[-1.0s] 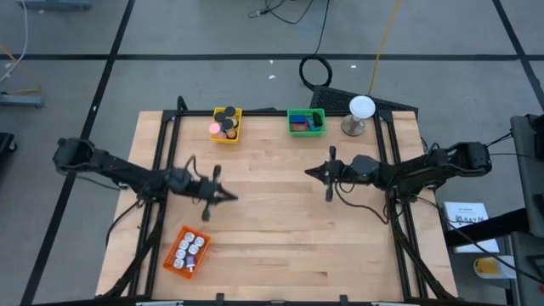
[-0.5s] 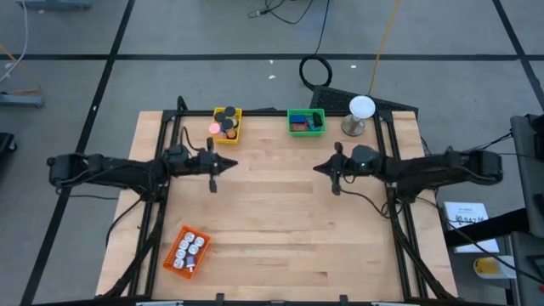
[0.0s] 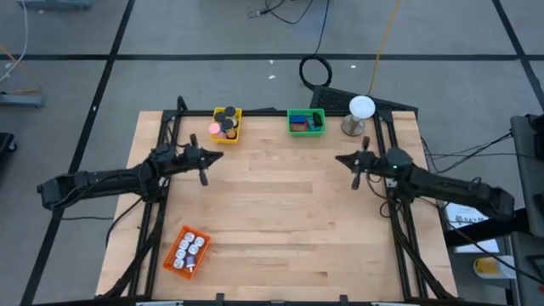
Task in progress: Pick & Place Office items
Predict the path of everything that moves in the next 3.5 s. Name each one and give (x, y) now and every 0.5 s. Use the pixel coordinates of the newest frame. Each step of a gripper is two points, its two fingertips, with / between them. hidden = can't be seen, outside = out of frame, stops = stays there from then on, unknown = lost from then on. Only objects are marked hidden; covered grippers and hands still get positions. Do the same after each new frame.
robot's left gripper: (224, 154)/(224, 154) (216, 148)/(216, 148) (212, 149)/(212, 149) stops

